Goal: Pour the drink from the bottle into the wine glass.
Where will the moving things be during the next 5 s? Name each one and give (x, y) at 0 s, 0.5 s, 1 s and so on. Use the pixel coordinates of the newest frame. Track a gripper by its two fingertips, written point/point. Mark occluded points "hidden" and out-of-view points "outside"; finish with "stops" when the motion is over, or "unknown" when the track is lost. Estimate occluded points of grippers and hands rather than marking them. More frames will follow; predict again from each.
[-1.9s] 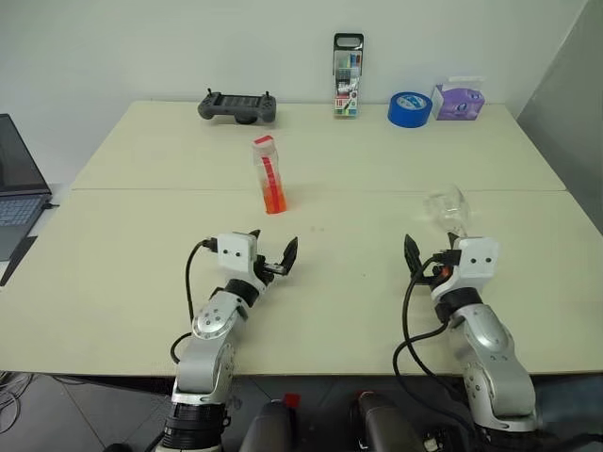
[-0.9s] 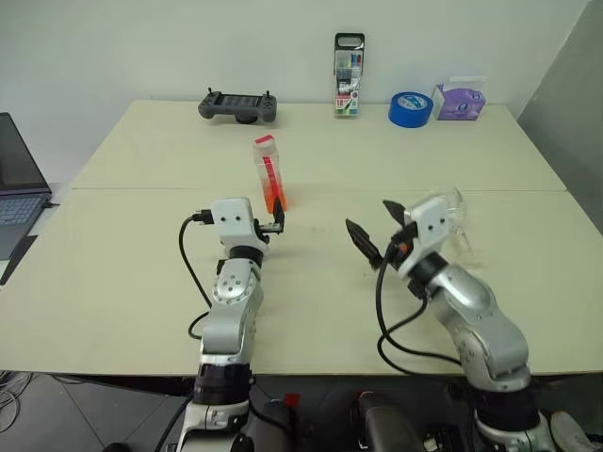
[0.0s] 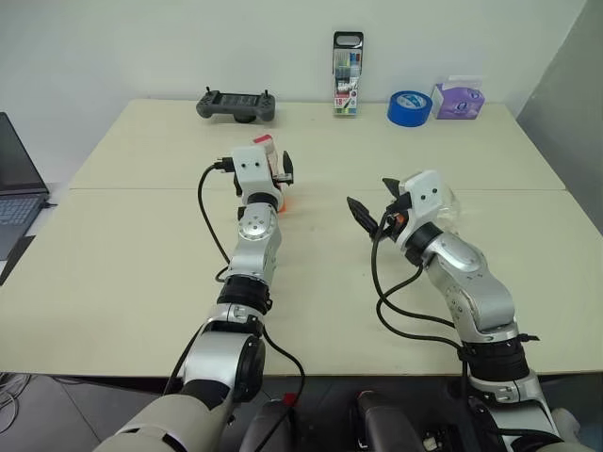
clear bottle with orange drink: (269, 176) (267, 173) (266, 169) (322, 220) (334, 232) (334, 233) (334, 233) (333, 231) (336, 229) (342, 233) (351, 233)
bottle cap with red stripe: (264, 143) (261, 139) (261, 132) (325, 186) (338, 198) (336, 199) (336, 199) (336, 197) (339, 195) (345, 195) (354, 194)
left gripper: (247, 153)/(285, 151) (252, 152)/(277, 150) (252, 149)/(276, 150) (314, 194)/(335, 212) (326, 205)/(349, 223) (325, 207)/(350, 222) (325, 206)/(349, 222) (324, 205)/(347, 222) (326, 203)/(349, 222) (333, 205)/(359, 221) (339, 205)/(366, 223)
right gripper: (347, 197)/(382, 178) (352, 199)/(388, 182) (358, 186)/(396, 169) (327, 197)/(363, 179) (324, 197)/(346, 185) (335, 176)/(350, 168) (321, 192)/(345, 178) (318, 201)/(343, 186) (321, 201)/(346, 185) (335, 209)/(350, 185) (329, 205)/(350, 173)

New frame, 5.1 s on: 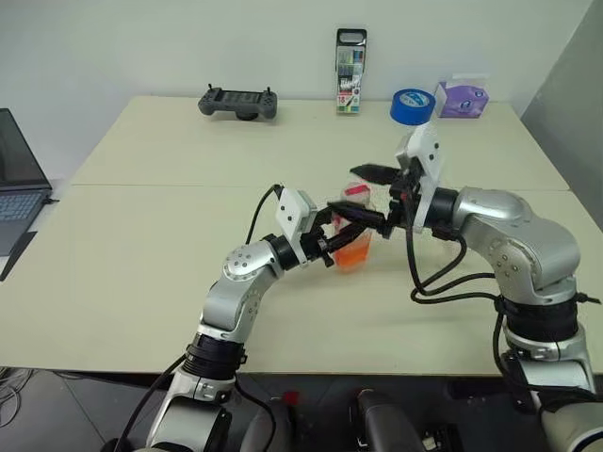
right gripper: (327, 203)/(350, 170) (333, 195)/(375, 177) (325, 194)/(366, 176) (333, 193)/(359, 182) (328, 198)/(358, 181) (329, 197)/(357, 182) (333, 193)/(358, 183) (345, 209)/(361, 189) (334, 210)/(348, 180) (320, 198)/(357, 175) (324, 190)/(363, 175)

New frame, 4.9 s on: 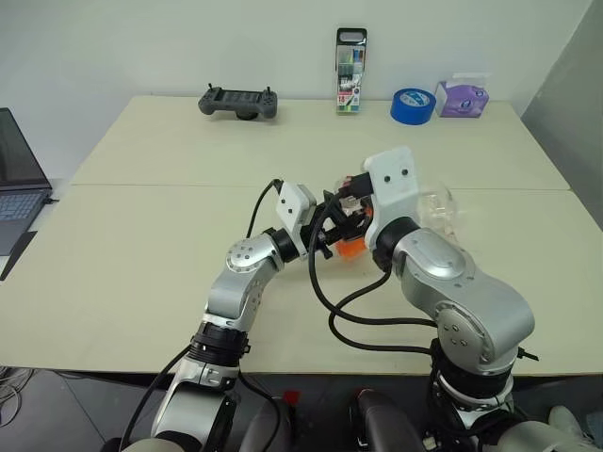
right gripper: (323, 190)/(364, 174) (329, 189)/(358, 177) (334, 196)/(360, 175) (340, 209)/(361, 174) (327, 192)/(361, 163) (322, 184)/(362, 161) (331, 192)/(369, 168) (329, 195)/(368, 171) (315, 186)/(353, 166) (320, 181)/(356, 165) (326, 190)/(360, 174)

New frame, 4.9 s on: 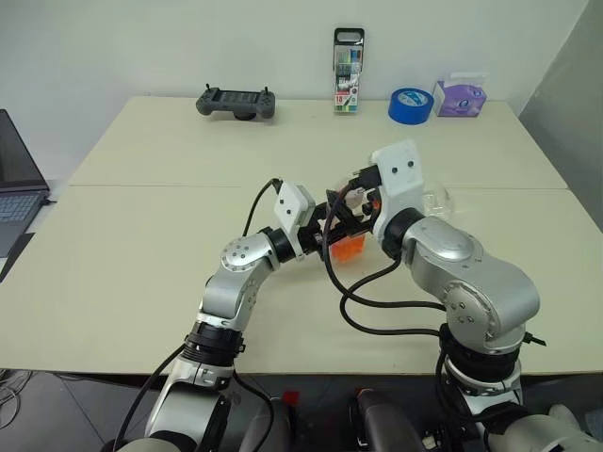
clear bottle with orange drink: (349, 222) (347, 221) (349, 210) (341, 223) (343, 230) (343, 214) (288, 200) (234, 187) (209, 183) stops
bottle cap with red stripe: (351, 188) (351, 186) (353, 173) (355, 168) (371, 155) (540, 255) hidden hidden hidden hidden hidden
left gripper: (334, 201)/(361, 219) (334, 199)/(359, 218) (334, 188)/(359, 209) (330, 202)/(356, 218) (333, 207)/(360, 222) (332, 192)/(360, 206) (274, 181)/(302, 189) (215, 169)/(245, 171) (187, 166)/(218, 165) (181, 179)/(220, 178) (181, 207)/(226, 206)
right gripper: (326, 190)/(360, 173) (327, 187)/(358, 175) (328, 176)/(364, 162) (331, 173)/(364, 155) (341, 156)/(378, 141) (521, 246)/(550, 239) (425, 239)/(455, 222) (329, 233)/(359, 205) (293, 228)/(323, 198) (301, 224)/(330, 195) (321, 216)/(352, 190)

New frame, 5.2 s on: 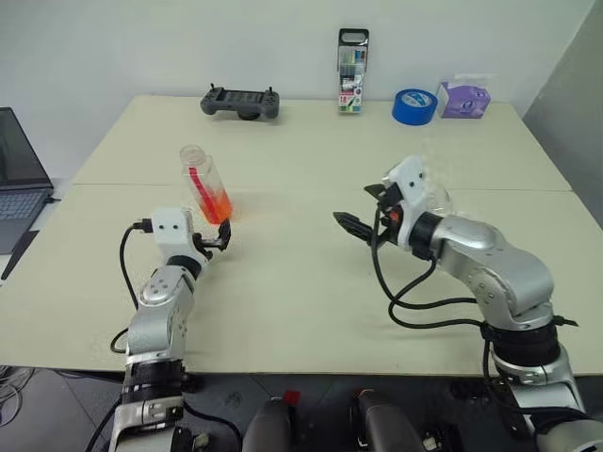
clear wine glass: (438, 226) (438, 226) (435, 227) (431, 229) (410, 217) (380, 198) (350, 179) (335, 178) (340, 191) (349, 208) (335, 202)
left gripper: (183, 219)/(228, 218) (303, 225)/(335, 247) (341, 229)/(371, 259) (347, 230)/(377, 261) (329, 228)/(360, 255) (294, 225)/(327, 246) (259, 221)/(295, 237) (266, 226)/(301, 242) (276, 227)/(309, 245) (279, 226)/(311, 245) (276, 234)/(307, 252)
right gripper: (333, 213)/(364, 187) (415, 220)/(442, 202) (434, 223)/(452, 208) (420, 239)/(434, 223) (403, 229)/(411, 222) (372, 210)/(381, 206) (341, 190)/(351, 190) (328, 190)/(337, 190) (331, 203)/(340, 202) (335, 220)/(347, 218) (325, 215)/(334, 213)

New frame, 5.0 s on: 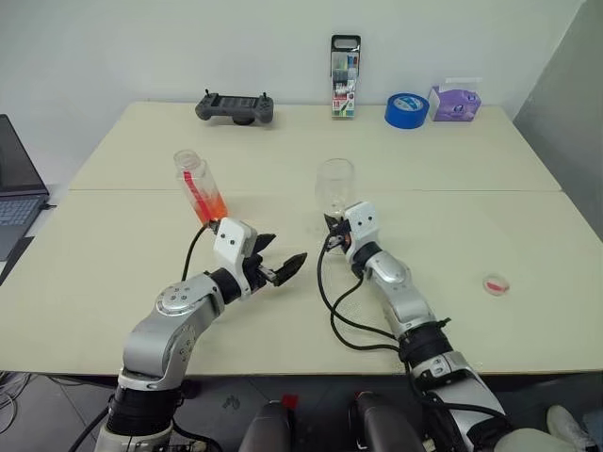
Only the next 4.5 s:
clear bottle with orange drink: (206, 186) (206, 186) (206, 186) (206, 186) (206, 186) (206, 186) (206, 186) (206, 186) (206, 186) (245, 164)
clear wine glass: (335, 202) (307, 196) stops
left gripper: (276, 234)/(307, 252) (276, 233)/(307, 250) (274, 233)/(306, 250) (253, 230)/(288, 244) (218, 226)/(259, 233) (184, 222)/(231, 221) (173, 196)/(220, 194) (176, 175)/(222, 174) (180, 166)/(225, 164) (229, 145)/(260, 144)
right gripper: (325, 215)/(334, 213) (299, 211)/(308, 209) (296, 212)/(307, 210) (310, 217)/(329, 207) (339, 226)/(362, 205) (368, 234)/(395, 203) (364, 199)/(389, 156) (348, 207)/(365, 159) (344, 209)/(359, 161) (374, 172)/(408, 134)

